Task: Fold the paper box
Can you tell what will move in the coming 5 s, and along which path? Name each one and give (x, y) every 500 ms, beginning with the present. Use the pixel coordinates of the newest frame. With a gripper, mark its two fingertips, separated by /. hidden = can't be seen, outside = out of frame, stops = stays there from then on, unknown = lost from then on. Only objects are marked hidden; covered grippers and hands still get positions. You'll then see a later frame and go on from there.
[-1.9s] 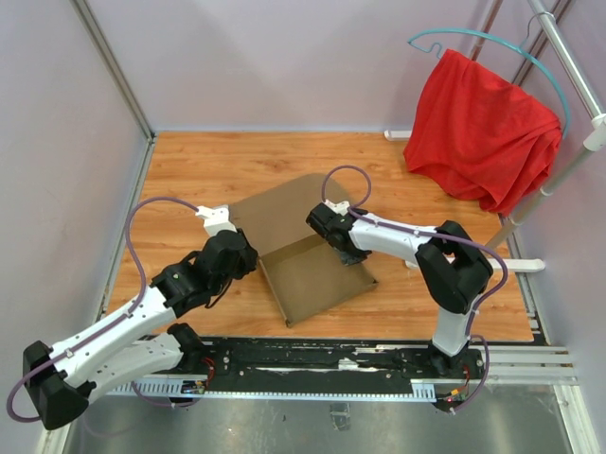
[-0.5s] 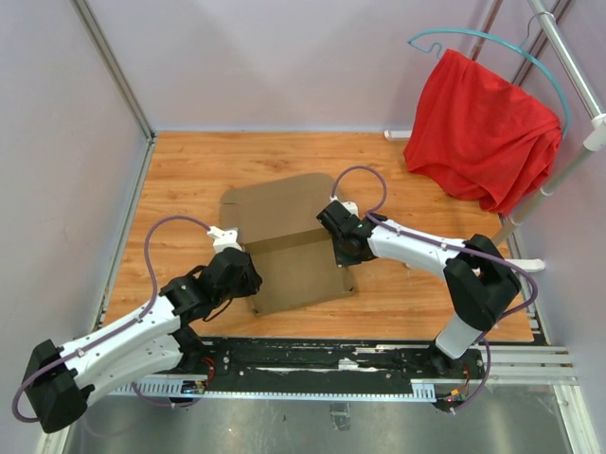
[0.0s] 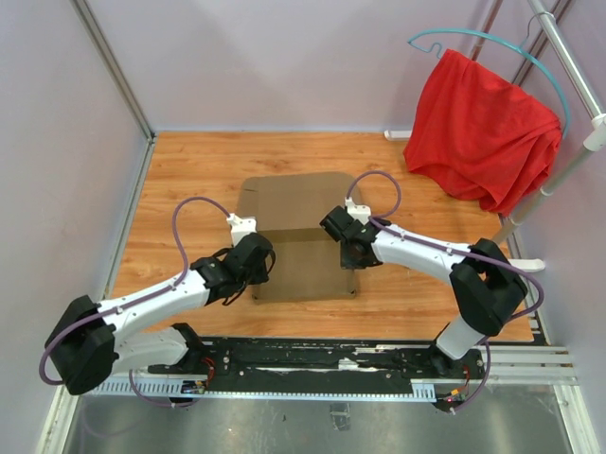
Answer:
robot's left gripper: (256, 269)/(265, 268) (256, 268)/(264, 267) (258, 267)/(266, 267) (260, 267)/(268, 267) (260, 265)/(268, 265) (258, 263)/(266, 263) (249, 226)/(258, 225) (234, 214)/(243, 209) (233, 216)/(242, 211) stops
robot's right gripper: (353, 265)/(354, 265) (344, 264)/(365, 261) (340, 257)/(352, 255) (349, 252)/(349, 252) (349, 252)/(353, 251) (350, 253)/(372, 249) (360, 222)/(385, 223) (345, 202)/(371, 204) (349, 209)/(363, 210) (350, 203)/(350, 203) (356, 204)/(356, 204)

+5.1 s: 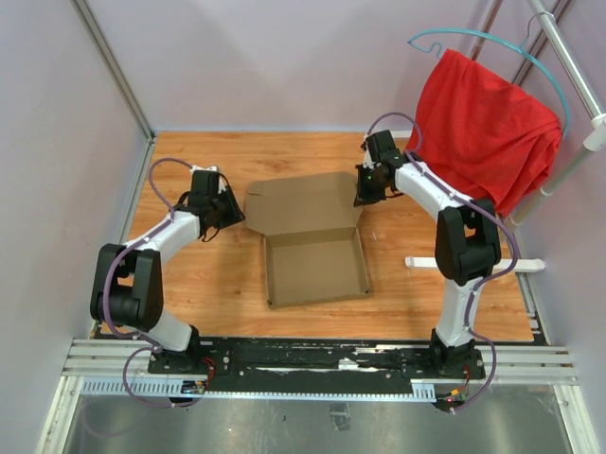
brown cardboard box: (310, 238) (312, 242) (311, 243) (310, 243) (313, 249) stops
robot's left gripper: (235, 220)/(244, 216) (254, 209)/(262, 206) (267, 208)/(275, 206) (272, 208)/(279, 207) (276, 215)/(283, 214) (275, 215)/(282, 214) (274, 214)/(281, 213) (277, 214)/(284, 213) (281, 220)/(287, 220) (273, 216)/(280, 215) (257, 212)/(266, 212)
robot's right gripper: (355, 205)/(356, 205) (353, 208)/(353, 208) (351, 208)/(352, 208) (350, 209)/(350, 209) (339, 218)/(351, 217) (336, 220)/(350, 218) (335, 216)/(349, 214) (328, 220)/(341, 218) (325, 221)/(338, 219) (332, 215)/(346, 212) (340, 209)/(355, 206)

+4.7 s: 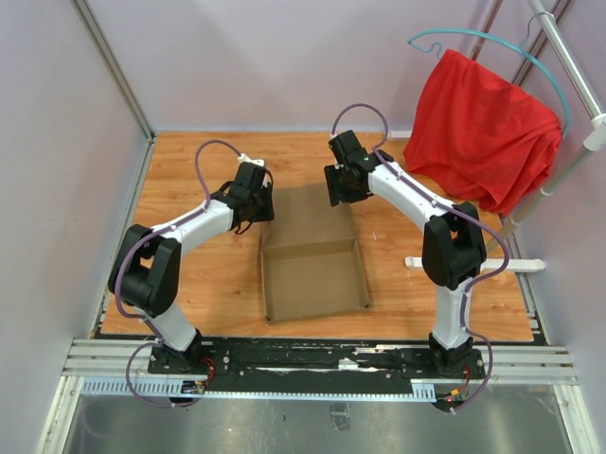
brown cardboard box: (312, 253) (314, 253) (316, 251) (318, 243) (320, 239) (319, 252) (320, 263) (320, 266) (321, 269) (328, 262) (327, 250)
robot's left gripper: (265, 215)/(273, 214) (255, 211)/(263, 210) (246, 198)/(256, 196) (236, 198)/(254, 195) (238, 185)/(255, 184) (256, 168)/(275, 173) (299, 142)/(309, 157) (300, 177)/(306, 186) (309, 195)/(310, 197) (316, 192)/(316, 192) (324, 194)/(324, 194)
robot's right gripper: (334, 204)/(349, 202) (347, 208)/(354, 207) (356, 205)/(356, 205) (370, 209)/(370, 209) (370, 207)/(370, 206) (368, 220)/(369, 220) (369, 230)/(369, 229) (369, 229)/(369, 229) (370, 231)/(371, 231) (368, 230)/(379, 225) (367, 235)/(377, 230)

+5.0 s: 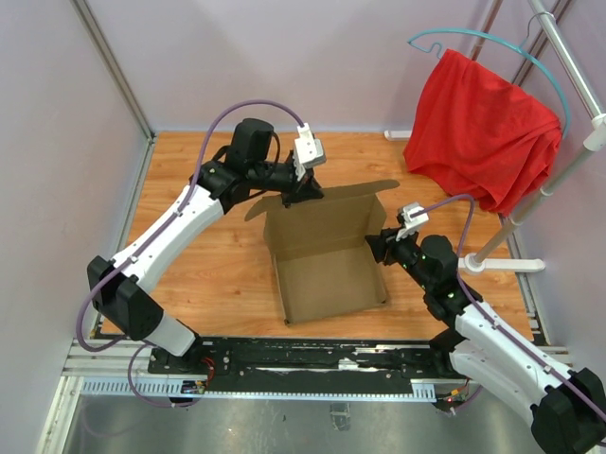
brown cardboard box: (327, 250) (328, 255) (329, 256) (331, 251) (334, 246) (336, 243) stops
robot's left gripper: (324, 195)/(324, 195) (333, 208)/(333, 208) (329, 212)/(329, 212) (334, 210)/(334, 210) (336, 208)/(336, 208) (340, 199)/(340, 199) stops
robot's right gripper: (367, 235)/(377, 230) (367, 242)/(377, 238) (366, 247)/(377, 243) (359, 247)/(369, 243) (358, 251)/(371, 244) (333, 280)/(346, 266) (297, 262)/(311, 248) (283, 265)/(297, 250) (279, 257)/(293, 245) (287, 245)/(301, 236) (291, 241)/(306, 232)

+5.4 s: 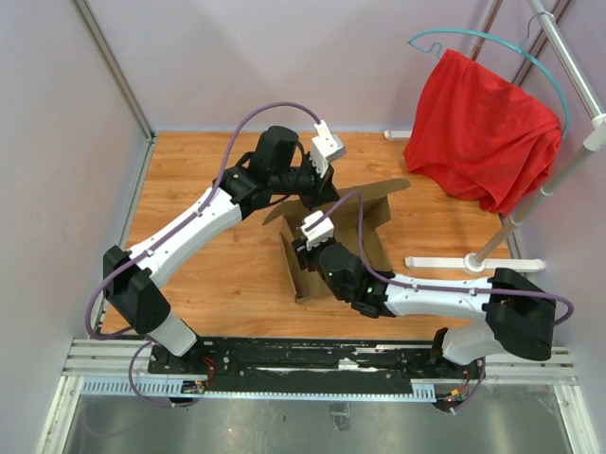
brown cardboard box: (336, 239) (329, 240) (318, 245) (314, 250) (314, 253) (313, 253) (315, 248) (323, 234) (323, 228) stops
robot's left gripper: (340, 198)/(340, 198) (335, 217)/(335, 217) (322, 239)/(326, 245) (307, 259)/(316, 271) (269, 258)/(281, 261) (258, 272)/(272, 271) (261, 266)/(276, 265) (278, 233)/(291, 234) (268, 210)/(286, 210) (248, 245)/(269, 245) (254, 240)/(275, 241)
robot's right gripper: (294, 239)/(309, 231) (313, 258)/(329, 245) (366, 251)/(388, 242) (365, 231)/(398, 224) (347, 233)/(366, 228) (343, 236)/(364, 230) (340, 247)/(359, 242) (351, 239)/(370, 238) (352, 227)/(376, 226) (360, 261)/(391, 258) (356, 266)/(386, 261)

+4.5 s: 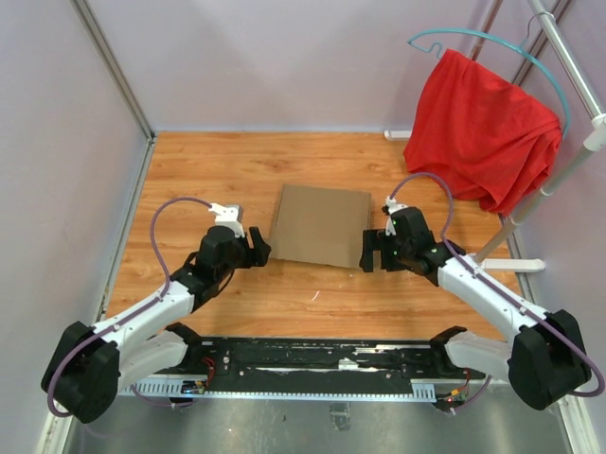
robot's left gripper: (248, 245)/(269, 245) (255, 240)/(276, 242) (259, 240)/(280, 243) (259, 242)/(280, 245) (267, 244)/(286, 248) (274, 246)/(290, 249) (273, 242)/(289, 245) (271, 248)/(287, 251) (271, 252)/(287, 255) (266, 255)/(282, 257) (267, 245)/(277, 246)
robot's right gripper: (360, 263)/(391, 260) (356, 266)/(386, 261) (354, 257)/(385, 252) (354, 258)/(385, 251) (343, 264)/(373, 255) (339, 266)/(368, 257) (339, 262)/(369, 253) (338, 262)/(368, 253) (341, 262)/(371, 253) (345, 269)/(375, 260) (341, 229)/(372, 220)

